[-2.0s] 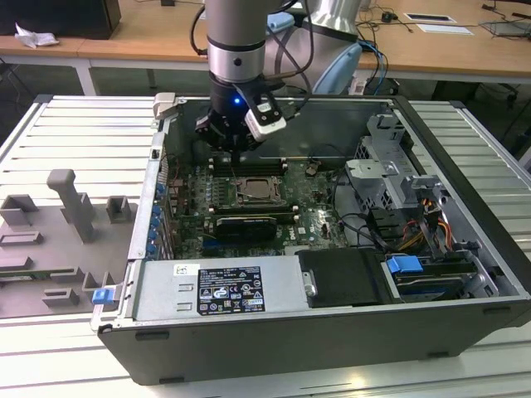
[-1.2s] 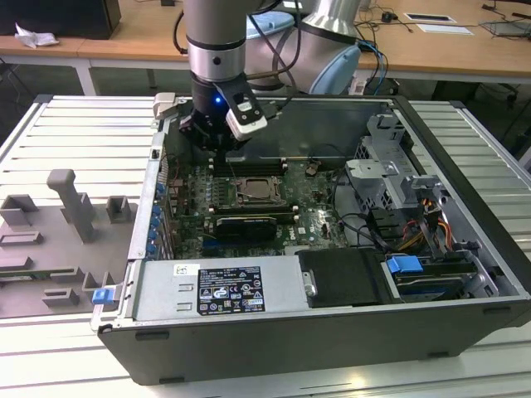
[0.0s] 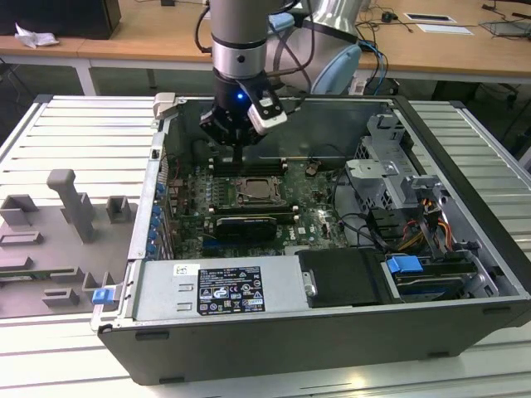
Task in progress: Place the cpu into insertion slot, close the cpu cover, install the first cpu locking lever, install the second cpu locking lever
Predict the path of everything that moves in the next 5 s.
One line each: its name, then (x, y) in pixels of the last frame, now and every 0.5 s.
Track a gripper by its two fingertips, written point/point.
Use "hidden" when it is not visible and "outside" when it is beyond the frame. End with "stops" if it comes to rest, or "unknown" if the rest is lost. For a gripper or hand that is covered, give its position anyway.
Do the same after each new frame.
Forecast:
first metal CPU locking lever: (241, 169) (253, 171) (253, 171) (253, 171) (253, 171) (254, 173) (254, 175) stops
gripper: (238, 162)/(238, 162) (251, 164)/(250, 164) (251, 165)/(251, 165) (253, 167)/(253, 167) (257, 167)/(256, 167) (258, 169)/(258, 169) (262, 171)/(262, 171) (265, 172)/(264, 172) stops

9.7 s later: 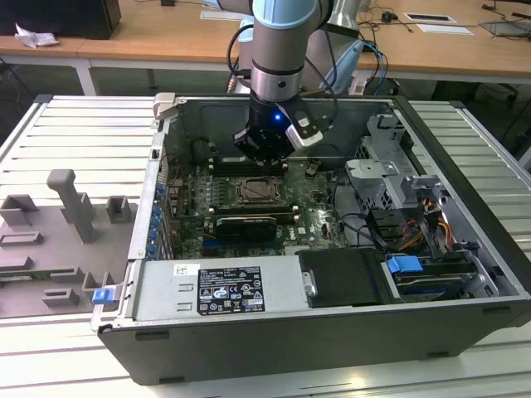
gripper: (266, 175)/(266, 175) (266, 176)/(266, 176) (266, 176)/(266, 176) (267, 171)/(266, 171) (268, 173)/(267, 173) (269, 179)/(268, 179) (269, 182)/(269, 182) (270, 189)/(270, 189) (271, 192)/(270, 192) stops

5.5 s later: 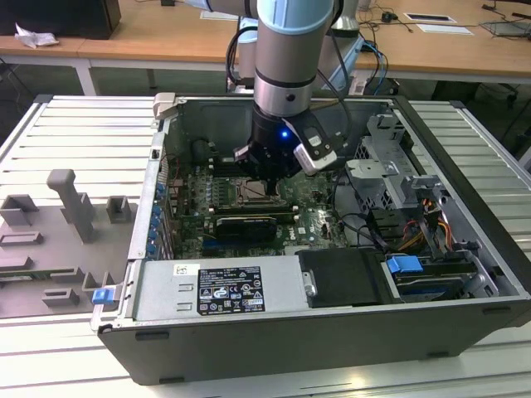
gripper: (270, 195)/(270, 195) (270, 195)/(270, 195) (270, 196)/(270, 196) (270, 196)/(270, 196) (270, 196)/(270, 196) (270, 197)/(270, 197) (270, 195)/(269, 195) (266, 197)/(266, 197) (256, 199)/(256, 199) stops

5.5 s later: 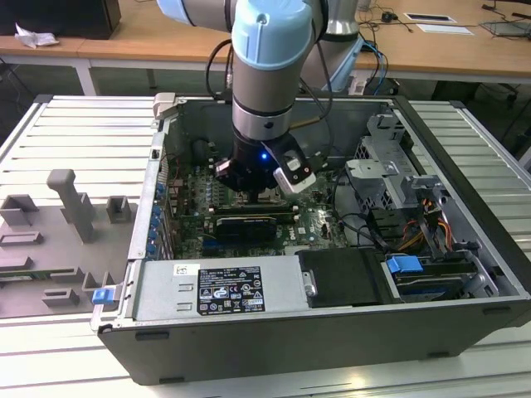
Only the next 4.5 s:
gripper: (253, 203)/(253, 203) (246, 204)/(246, 204) (241, 204)/(240, 204) (240, 203)/(239, 203) (237, 204)/(236, 204) (236, 205)/(236, 205) (236, 204)/(236, 205) (236, 204)/(235, 204) (236, 199)/(235, 199) (236, 198)/(235, 198)

